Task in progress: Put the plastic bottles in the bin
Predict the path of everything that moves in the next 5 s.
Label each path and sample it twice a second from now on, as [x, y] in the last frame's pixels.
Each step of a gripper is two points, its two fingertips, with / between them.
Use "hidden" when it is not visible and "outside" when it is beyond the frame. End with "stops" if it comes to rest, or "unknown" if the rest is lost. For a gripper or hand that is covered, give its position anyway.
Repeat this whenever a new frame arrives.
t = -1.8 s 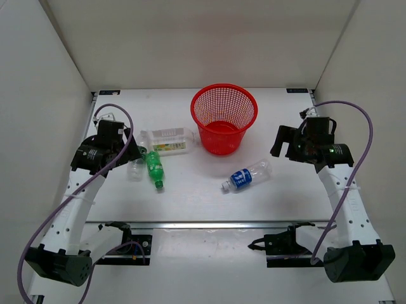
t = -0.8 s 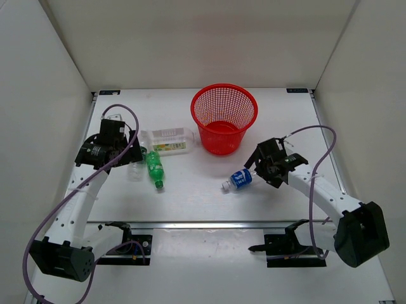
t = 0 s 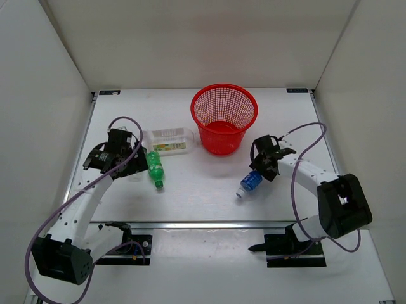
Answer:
clear bottle with blue label: [254, 177] [271, 105] [236, 117] [219, 124] stops
green bottle: [155, 168] [155, 168] [155, 168] [155, 168] [156, 168] [162, 143] [198, 85] [228, 121] [237, 128] stops
clear bottle with dark green label: [138, 157] [136, 157] [134, 157] [131, 157] [126, 157] [119, 159] hidden [95, 161] [91, 163] [82, 165] hidden
robot's left gripper: [122, 174]/[144, 168] [130, 175]/[150, 168] [133, 172]/[154, 165] [141, 175]/[160, 169] [146, 178]/[164, 172] [148, 171]/[163, 168] [189, 95]/[206, 94] [203, 108]/[223, 109] [89, 123]/[110, 111] [64, 155]/[82, 143] [69, 164]/[86, 153]
robot's right gripper: [256, 169]/[265, 175] [272, 84]/[286, 89] [222, 79]/[246, 78] [242, 83]/[267, 82] [258, 107]/[283, 110] [271, 121]/[295, 126] [271, 130]/[294, 134] [278, 134]/[301, 140] [276, 138]/[298, 144] stops

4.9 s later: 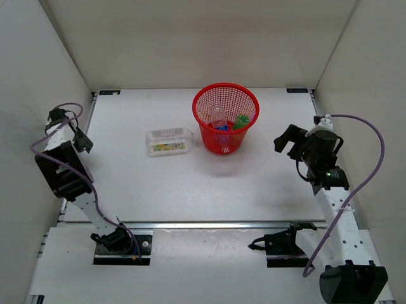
robot's left gripper: [70, 164]/[87, 152] [59, 168]/[76, 156] [66, 164]/[83, 154] [60, 170]/[79, 161] [61, 171]/[79, 166] [64, 171]/[76, 168] [74, 160]/[74, 160] [61, 153]/[80, 144] [70, 142]/[88, 137] [68, 146]/[85, 142] [68, 145]/[84, 142]
robot's right gripper: [276, 140]/[297, 147] [277, 139]/[298, 147] [275, 135]/[296, 143] [277, 131]/[297, 140] [281, 129]/[300, 139] [282, 127]/[302, 138] [284, 126]/[304, 137] [283, 127]/[303, 137] [277, 125]/[298, 134] stops

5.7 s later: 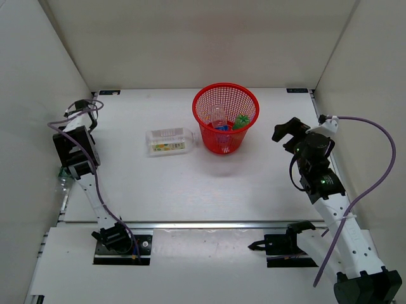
clear bottle with dark green label: [67, 174] [66, 178] [65, 179] [67, 180] [69, 181] hidden [124, 101] [183, 76] [216, 95] [224, 115] [227, 115]
robot's left gripper: [65, 155]/[81, 152] [63, 156]/[78, 155] [64, 153]/[79, 152] [63, 158]/[77, 159] [62, 163]/[73, 163] [68, 152]/[80, 151] [107, 91]/[122, 89] [164, 48]/[179, 43] [216, 80]/[230, 80] [216, 98]/[236, 100] [151, 99]/[174, 98]
robot's right gripper: [278, 125]/[298, 136] [282, 125]/[302, 136] [284, 124]/[305, 136] [286, 124]/[307, 136] [286, 124]/[307, 136] [286, 125]/[308, 137] [286, 129]/[307, 139] [284, 133]/[306, 142] [298, 125]/[322, 136] [294, 134]/[318, 144] [300, 127]/[325, 135]

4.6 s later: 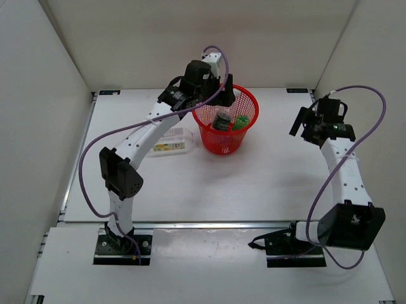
large clear bottle with yellow label: [171, 141] [171, 141] [171, 141] [171, 141] [171, 142] [172, 149] [174, 155] [174, 157] [175, 158] [177, 166] [175, 170]
robot's left gripper: [214, 96]/[234, 99] [124, 111]/[147, 106] [99, 175]/[120, 163] [83, 146]/[106, 131] [83, 143]/[106, 128] [82, 144]/[106, 130] [87, 146]/[111, 133] [95, 146]/[119, 136] [98, 146]/[123, 137] [98, 147]/[123, 137] [97, 149]/[122, 139]
robot's right gripper: [296, 133]/[320, 142] [292, 120]/[316, 126] [188, 85]/[207, 70] [148, 127]/[161, 113] [146, 139]/[160, 128] [148, 152]/[161, 139] [151, 155]/[158, 139] [159, 156]/[160, 137] [159, 160]/[157, 141] [163, 174]/[160, 157] [157, 177]/[158, 156]

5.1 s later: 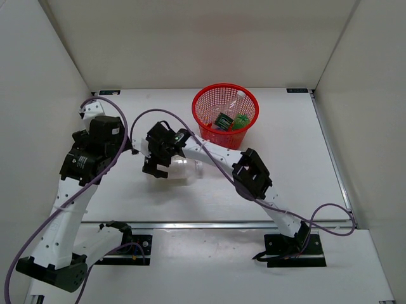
large clear bottle with yellow label: [174, 170] [178, 175] [179, 175] [185, 179] [189, 179] [191, 180] [199, 158] [223, 108] [220, 109] stops
robot's left gripper: [97, 149]/[121, 139] [95, 149]/[120, 139] [93, 149]/[118, 139] [94, 151]/[118, 140] [93, 151]/[118, 141] [93, 151]/[117, 141] [94, 151]/[119, 141] [105, 143]/[129, 134] [116, 138]/[139, 131] [123, 134]/[146, 128] [122, 139]/[144, 132]
robot's right gripper: [157, 177]/[159, 157] [159, 173]/[162, 161] [162, 175]/[166, 161] [167, 181]/[173, 162] [170, 184]/[176, 162] [178, 182]/[184, 166] [167, 157]/[176, 139] [209, 82]/[228, 72] [207, 95]/[226, 85] [226, 86]/[250, 78] [300, 152]/[324, 165]

